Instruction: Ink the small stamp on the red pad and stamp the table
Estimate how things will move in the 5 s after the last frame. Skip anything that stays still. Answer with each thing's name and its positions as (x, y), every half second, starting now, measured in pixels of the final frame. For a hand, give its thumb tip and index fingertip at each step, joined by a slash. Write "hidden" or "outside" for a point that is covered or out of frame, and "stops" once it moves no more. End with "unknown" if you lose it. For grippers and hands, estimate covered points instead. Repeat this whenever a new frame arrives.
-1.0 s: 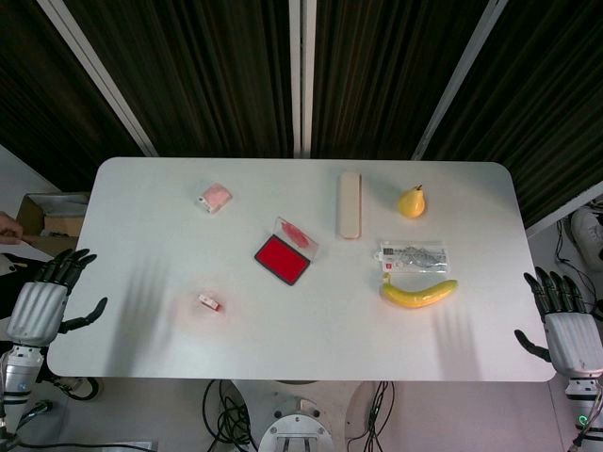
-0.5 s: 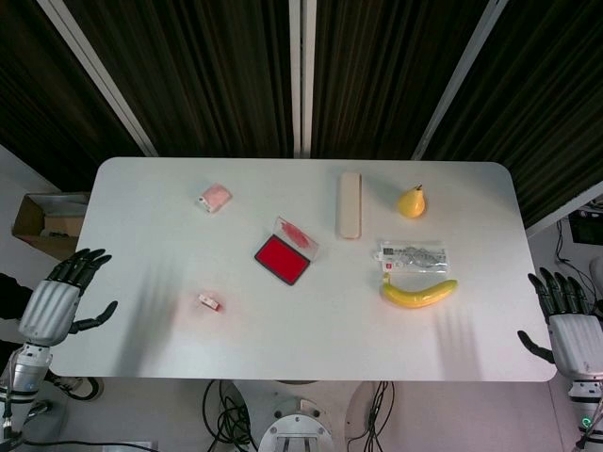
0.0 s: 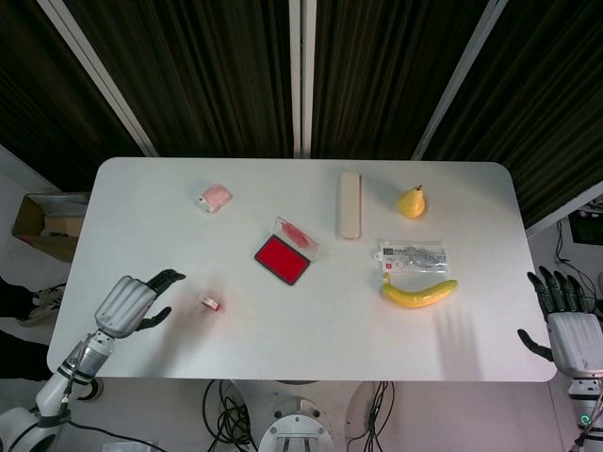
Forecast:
small white and red stamp: (209, 302) (209, 302) (209, 302) (209, 302) (210, 301) (210, 298) (223, 284) (251, 266) (277, 257) (283, 258) (282, 253)
left robot hand: (170, 308)/(186, 276) (207, 312)/(226, 285) (210, 312)/(222, 293) (213, 308)/(221, 296) (215, 306)/(219, 298) (216, 302)/(218, 294) (229, 288)/(230, 280) (258, 271)/(260, 264) (284, 263)/(287, 254) (290, 263)/(293, 254) (289, 258)/(291, 250)
right robot hand: (519, 331)/(529, 273) (528, 331)/(540, 275) (526, 331)/(538, 275) (526, 331)/(538, 274) (527, 331)/(538, 275) (527, 331)/(538, 275) (528, 331)/(540, 274) (531, 330)/(544, 274) (538, 330)/(552, 273) stops

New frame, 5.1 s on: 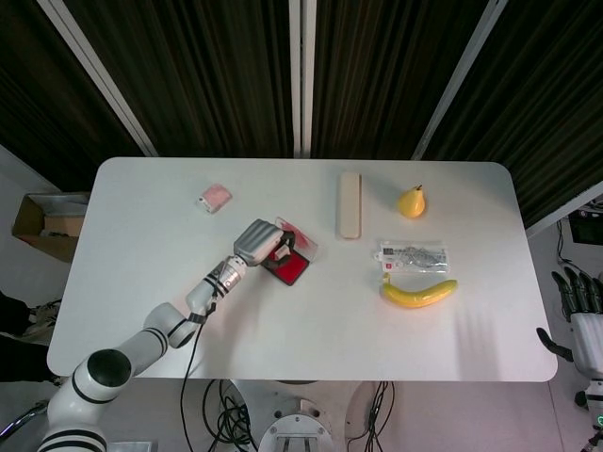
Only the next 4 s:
small white and red stamp: (282, 251) (227, 262) (184, 287) (184, 293) stops
left robot hand: (288, 257)/(290, 249) (234, 266)/(235, 259) (192, 289)/(191, 282) (193, 295)/(192, 289) (194, 296)/(193, 290) (194, 296)/(196, 287) (195, 297)/(200, 282) (194, 298)/(204, 272) (191, 299)/(202, 270)
right robot hand: (538, 329)/(553, 273) (528, 328)/(540, 273) stops

